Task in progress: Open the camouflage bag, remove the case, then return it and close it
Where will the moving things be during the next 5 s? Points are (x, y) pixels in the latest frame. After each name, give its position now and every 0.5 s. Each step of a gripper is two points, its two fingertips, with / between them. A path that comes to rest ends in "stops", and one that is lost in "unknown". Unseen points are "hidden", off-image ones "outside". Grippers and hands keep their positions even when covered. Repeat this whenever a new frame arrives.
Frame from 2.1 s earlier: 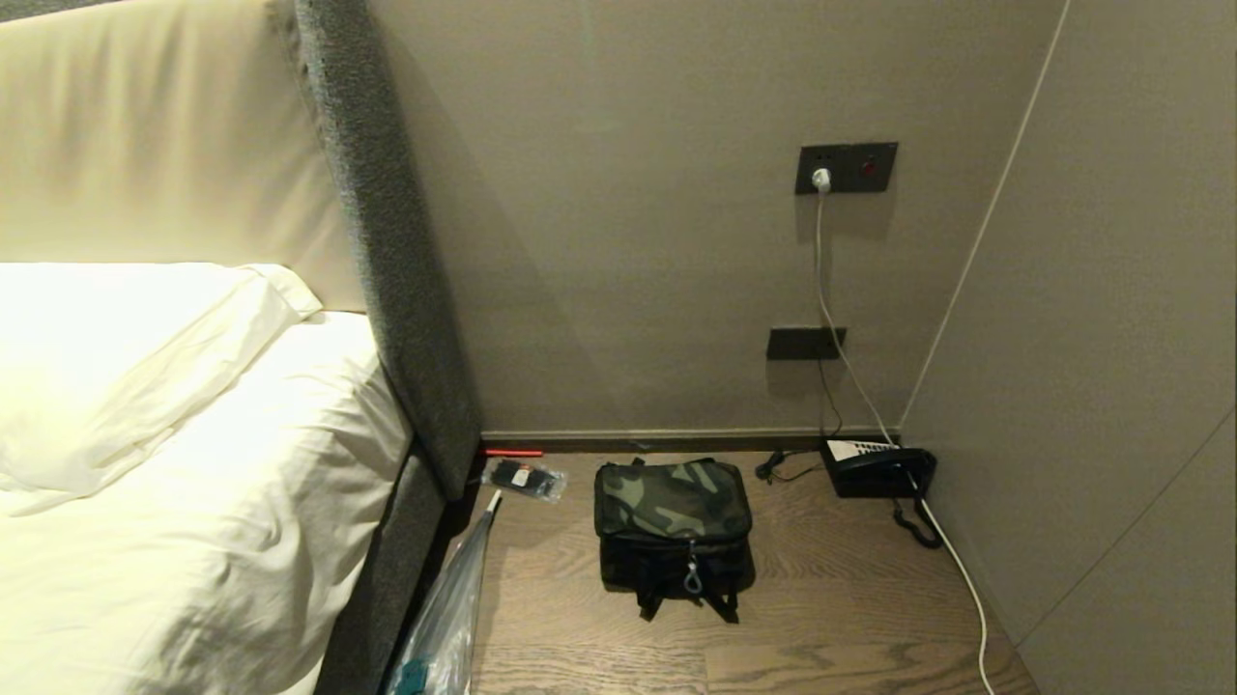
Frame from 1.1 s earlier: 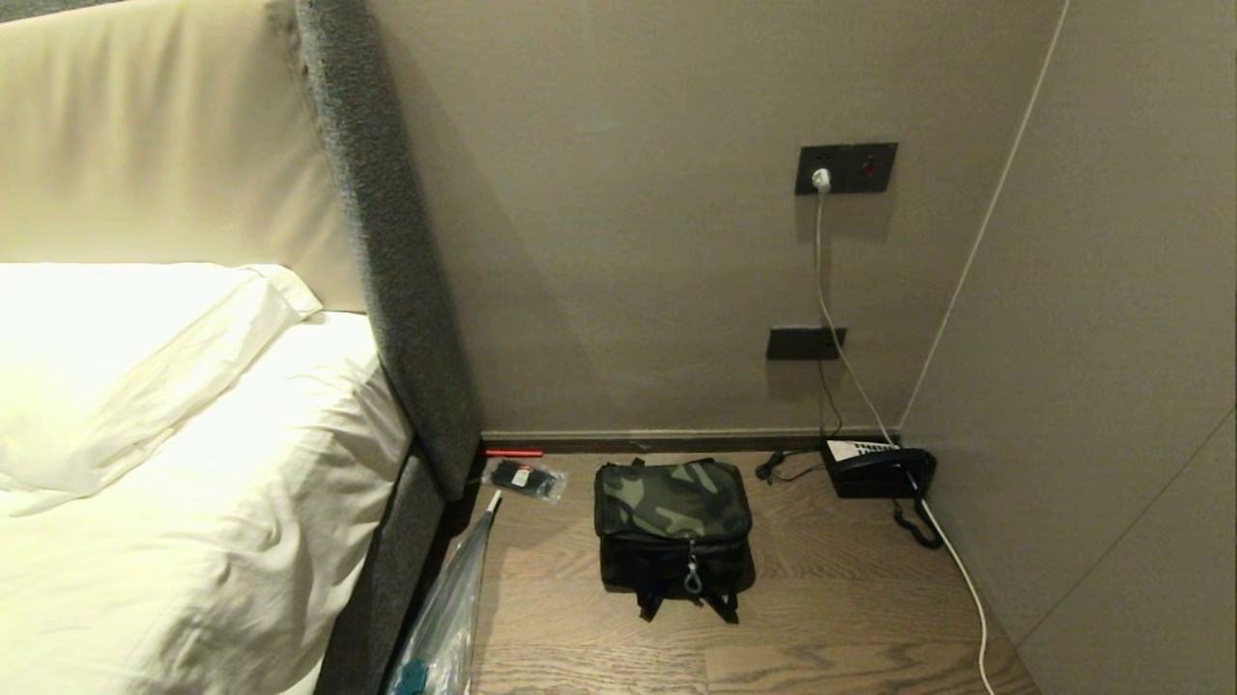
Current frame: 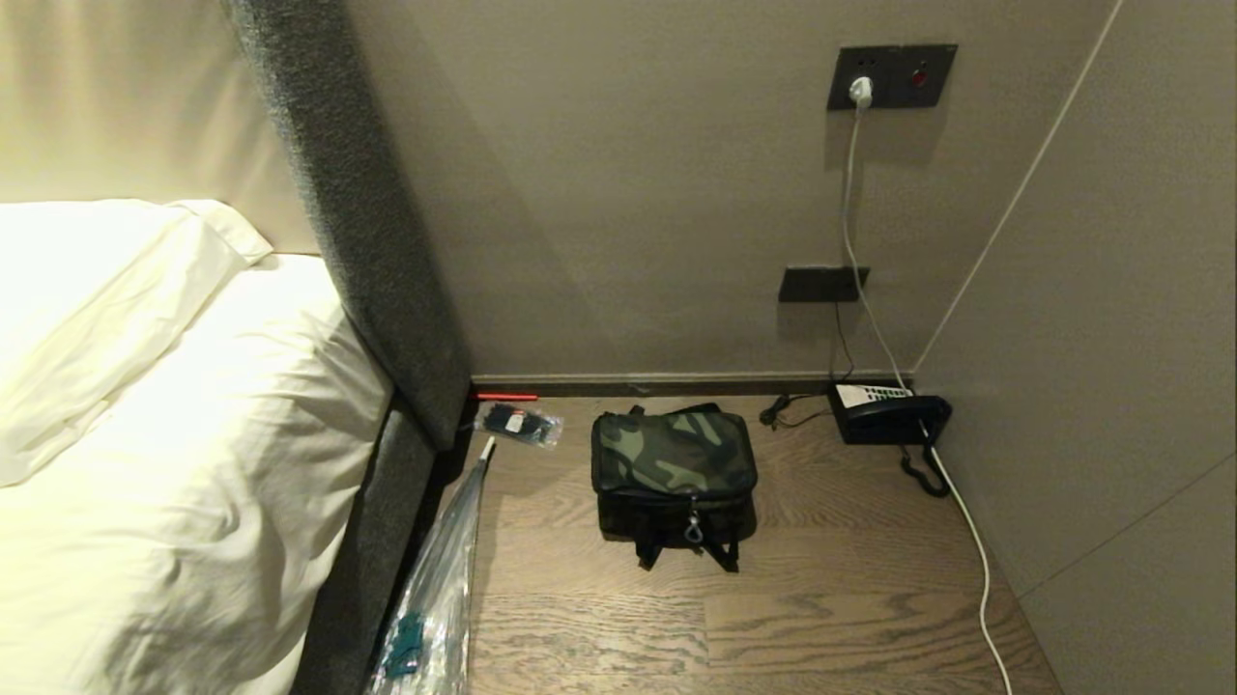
camouflage bag: (673, 479) (675, 448) (677, 419) (679, 390) (681, 358) (685, 326) (691, 294) (695, 274) stops

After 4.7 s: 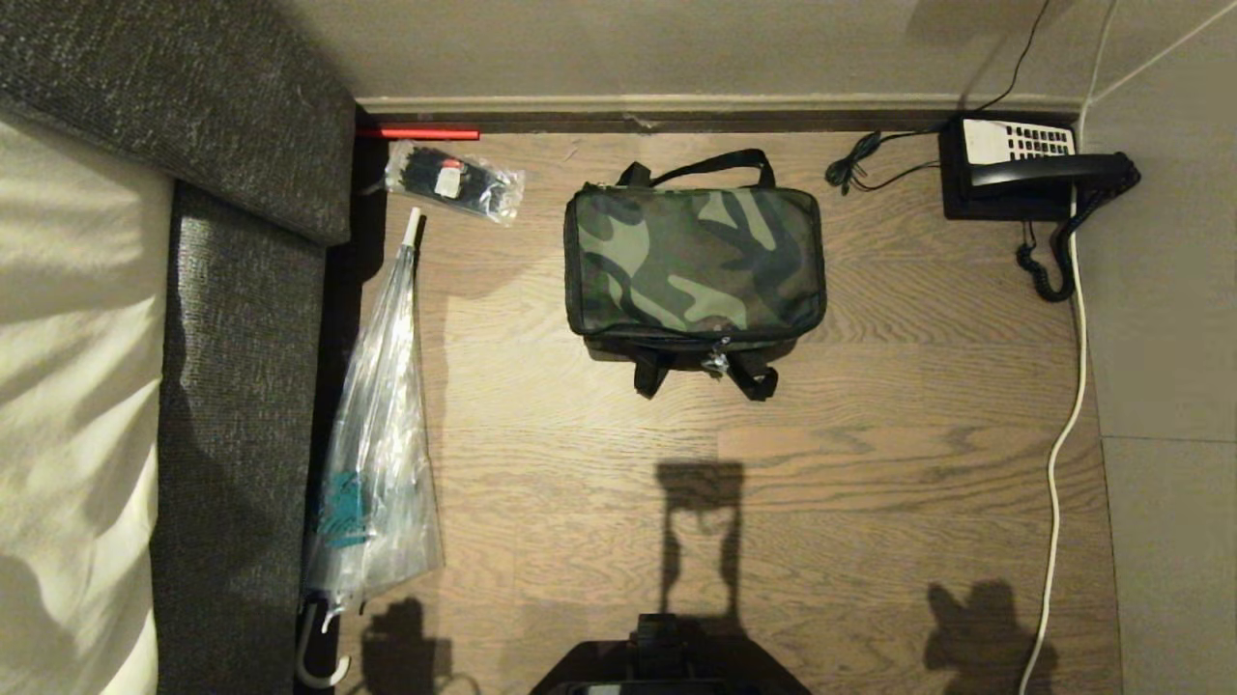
robot's right gripper: outside outside outside (910, 385)/(912, 385) (746, 376)/(748, 377) (730, 396)/(740, 393) (702, 406)/(752, 393) (678, 395)/(739, 383) (674, 382)/(740, 364) (683, 373)/(731, 360) (709, 362)/(711, 361)

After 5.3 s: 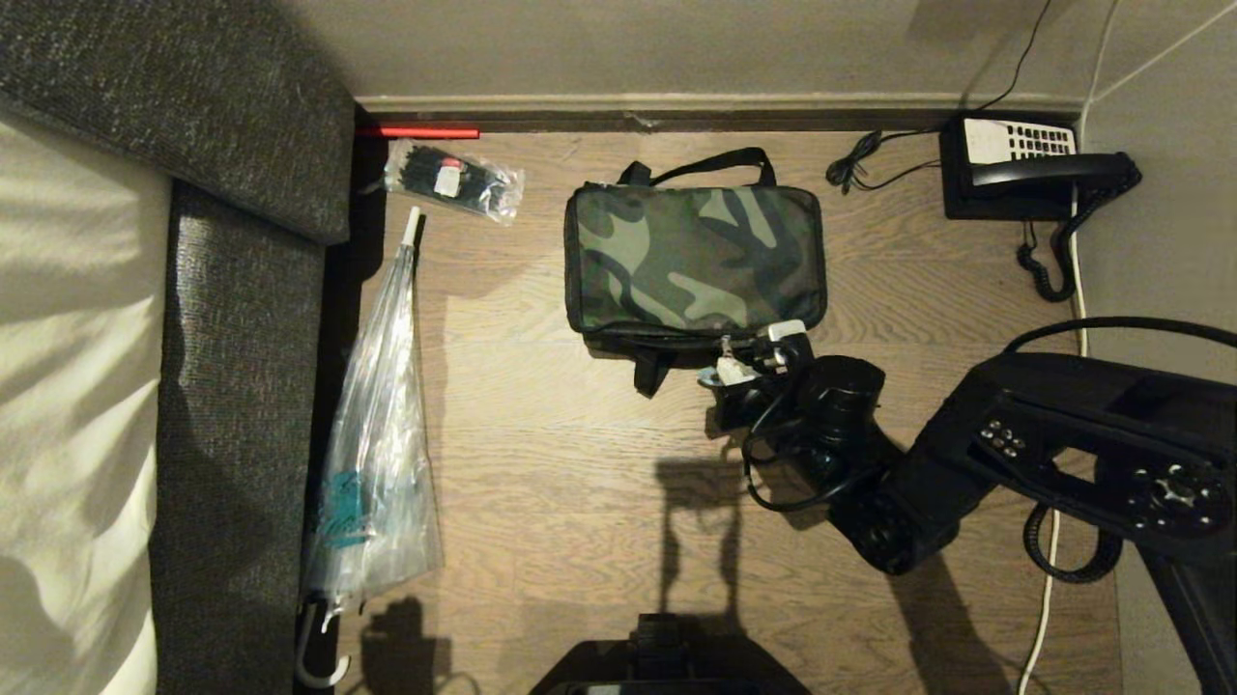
robot's right gripper: (715, 374)/(718, 373) (731, 379)/(733, 379) (751, 375)/(753, 374) (769, 384)/(771, 383) (791, 387)/(794, 387) (817, 387)/(819, 387) (833, 386)/(836, 386) (845, 385)/(848, 384) (839, 380)/(842, 379) (834, 381)/(836, 380) (834, 360)/(836, 360)

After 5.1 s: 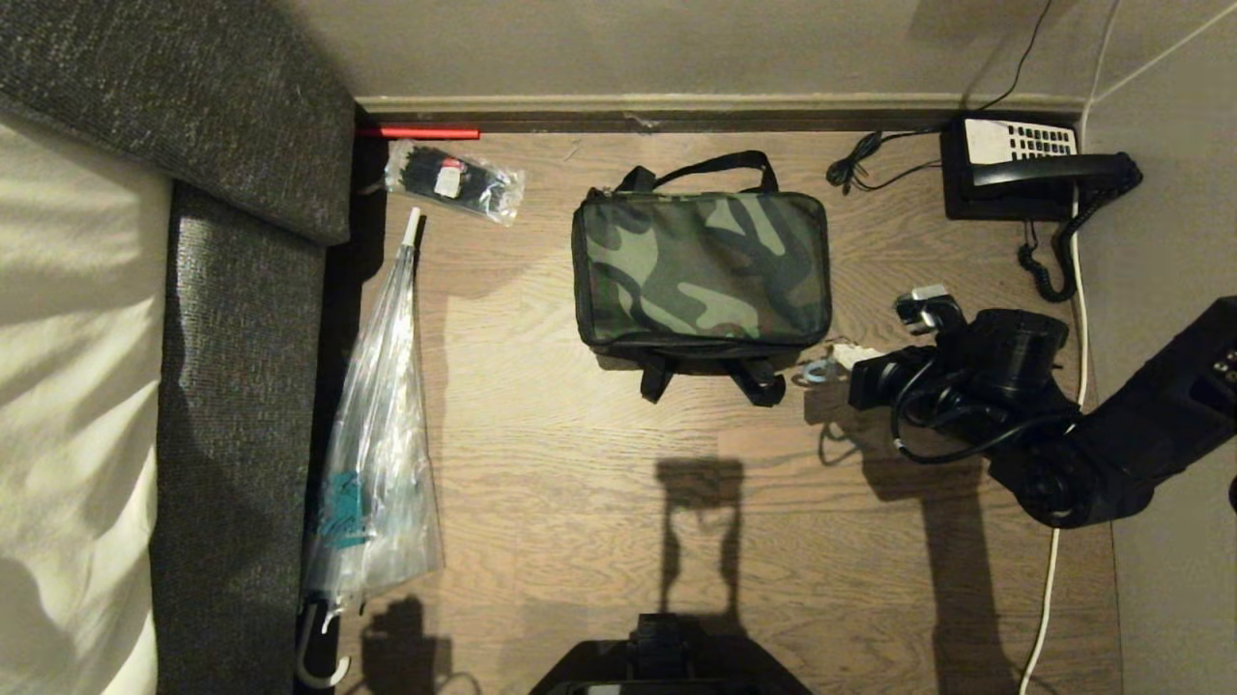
robot's right gripper: (835, 357)/(837, 357) (845, 349)/(847, 349) (852, 336)/(854, 336) (856, 321)/(858, 321) (854, 309)/(856, 308) (852, 306)/(854, 305) (840, 306)/(842, 305) (839, 306)/(841, 305) (844, 302)/(846, 301) (846, 293)/(848, 292) (847, 283)/(849, 282)

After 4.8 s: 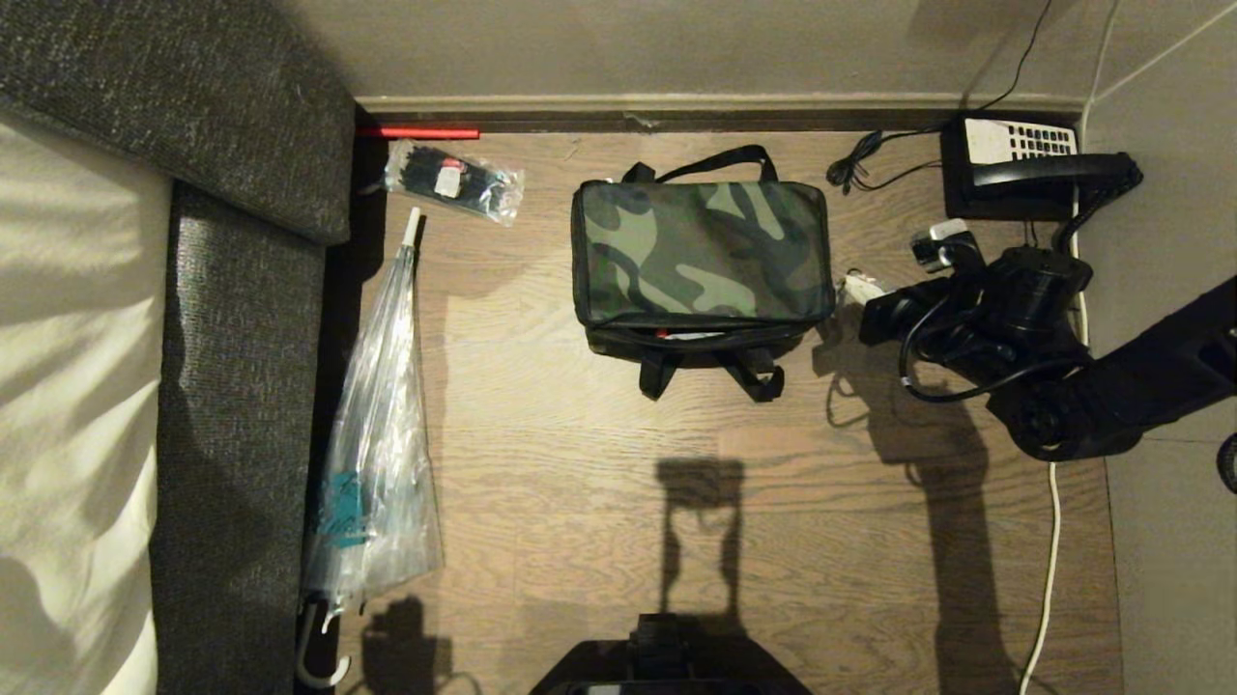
robot's right gripper: (846, 287)/(848, 286) (847, 278)/(849, 277) (845, 269)/(848, 268) (845, 263)/(847, 262) (848, 261)/(850, 260) (851, 253)/(854, 252) (852, 244)/(854, 243) (852, 236)/(854, 236) (851, 230)/(853, 229) stops

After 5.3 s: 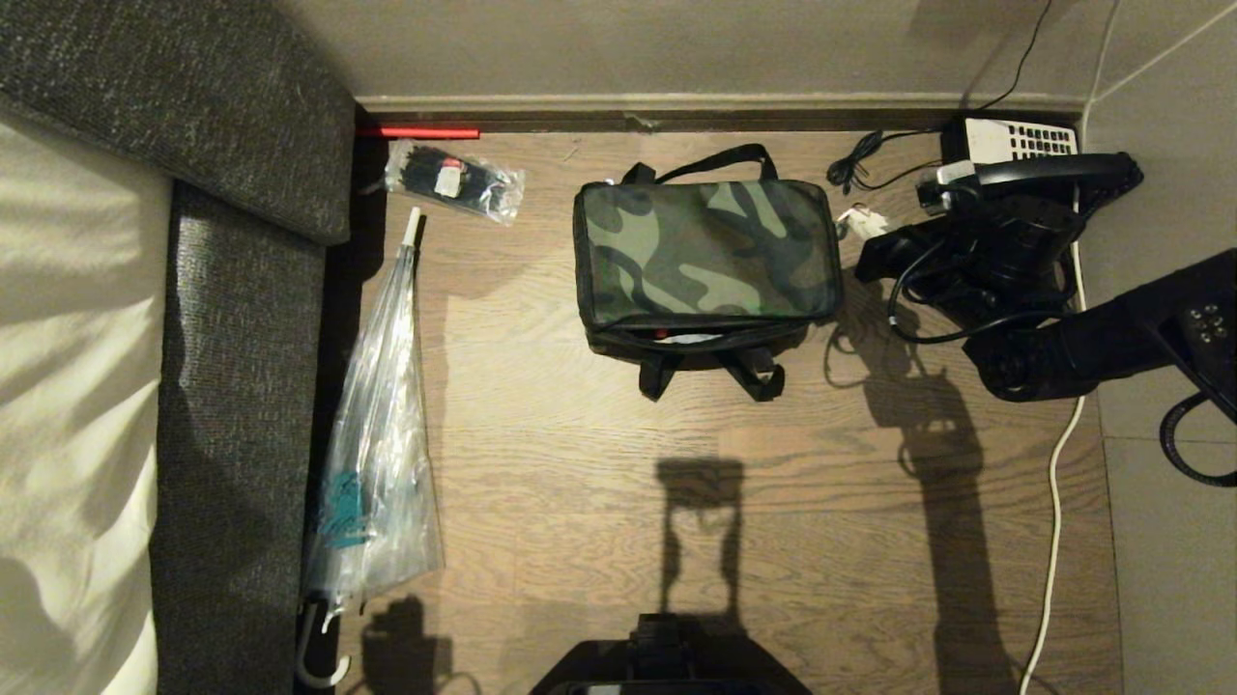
robot's right gripper: (851, 218)/(853, 218) (851, 213)/(853, 212) (853, 207)/(855, 207) (853, 202)/(855, 201) (851, 199)/(854, 198) (851, 192)/(853, 191) (851, 185)/(854, 185) (851, 182)/(853, 181) (849, 180)/(851, 179) (845, 185)/(848, 185) (834, 195)/(856, 187)

